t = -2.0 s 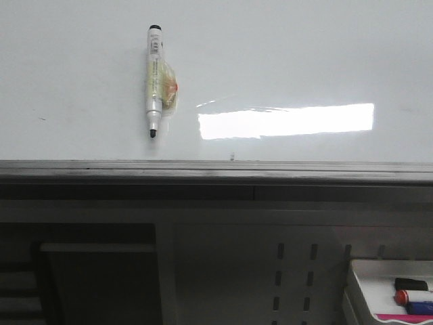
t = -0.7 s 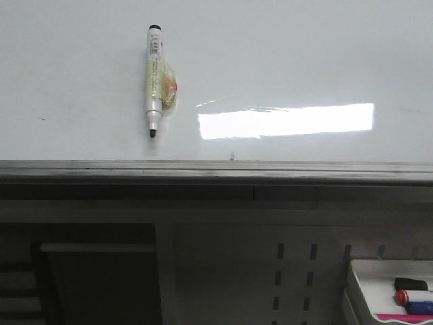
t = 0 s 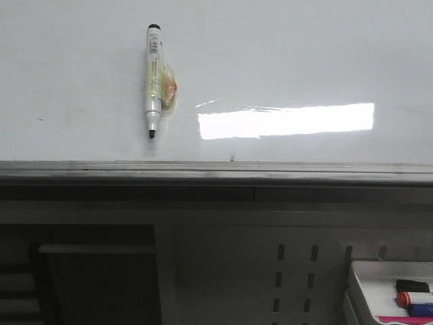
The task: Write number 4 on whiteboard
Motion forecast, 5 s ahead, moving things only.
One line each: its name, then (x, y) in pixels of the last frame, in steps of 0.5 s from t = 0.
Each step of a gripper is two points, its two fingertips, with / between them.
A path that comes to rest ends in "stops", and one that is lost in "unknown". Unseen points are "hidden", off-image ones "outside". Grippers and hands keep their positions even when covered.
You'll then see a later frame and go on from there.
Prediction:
white marker with taped red magnet: (158, 82) (158, 82) (161, 81) (164, 80) (179, 79) (194, 85) (238, 62) (240, 61) (254, 45) (278, 23) (280, 19)
left gripper: outside outside outside outside (168, 120)/(151, 109) (145, 136)/(144, 95) (191, 118)/(191, 70) (193, 114)/(193, 65) (173, 51)/(166, 21) outside outside
right gripper: outside outside outside outside outside (273, 67)/(278, 42) (218, 48)/(226, 26) (215, 79)/(223, 52) (228, 67)/(235, 44) (258, 37)/(264, 20) (260, 29)/(267, 16)

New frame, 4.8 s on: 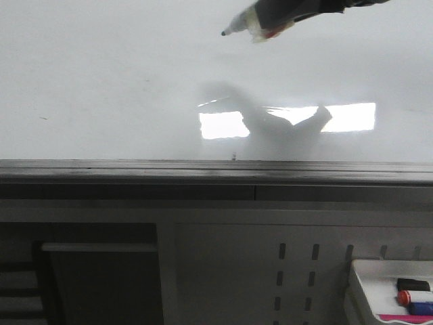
white marker with taped red magnet: (278, 10) (283, 31) (258, 47) (247, 58) (294, 57) (347, 49) (309, 17) (299, 36) (290, 103) (254, 92) (225, 75)
right gripper: (259, 20)/(265, 6) (262, 43)/(271, 31) (237, 60)/(247, 48) (225, 72)/(236, 61) (274, 69)/(284, 58) (329, 59)/(339, 48) (292, 24)/(301, 15) (279, 46)/(289, 36) (268, 118)/(279, 104) (239, 118)/(247, 90) (217, 108)/(222, 70)

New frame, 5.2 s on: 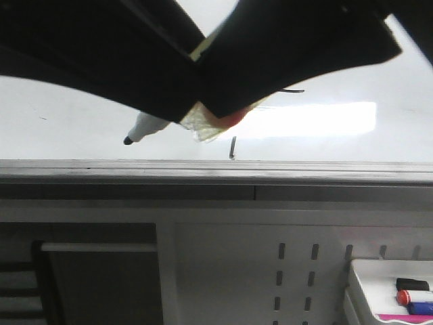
white marker with taped red magnet: (217, 73) (217, 77) (216, 81) (195, 62) (160, 43) (127, 44) (136, 43) (136, 43) (146, 58) (150, 76) (150, 83)
left gripper: (188, 114)/(202, 44) (208, 159)/(193, 86) (208, 169)/(189, 98) (198, 139)/(173, 90) (176, 106)/(147, 86) (146, 96)/(126, 100) (157, 93)/(137, 99) (157, 93)/(137, 99) (162, 91)/(139, 98) (173, 88)/(136, 97) (185, 79)/(128, 93)

